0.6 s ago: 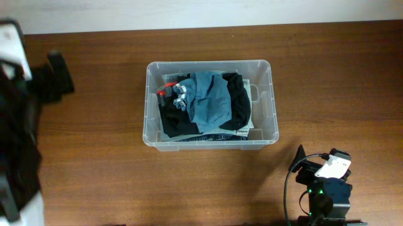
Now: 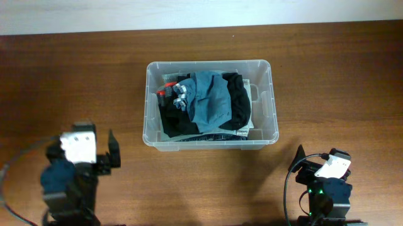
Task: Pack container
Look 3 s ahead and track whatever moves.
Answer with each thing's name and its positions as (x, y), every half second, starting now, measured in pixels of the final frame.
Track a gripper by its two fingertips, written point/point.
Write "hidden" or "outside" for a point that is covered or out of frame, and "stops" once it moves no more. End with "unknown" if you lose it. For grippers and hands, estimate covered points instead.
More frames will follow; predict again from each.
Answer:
robot's left gripper: (68, 134)/(109, 132) (93, 149)/(128, 148) (95, 151)/(130, 150) stops

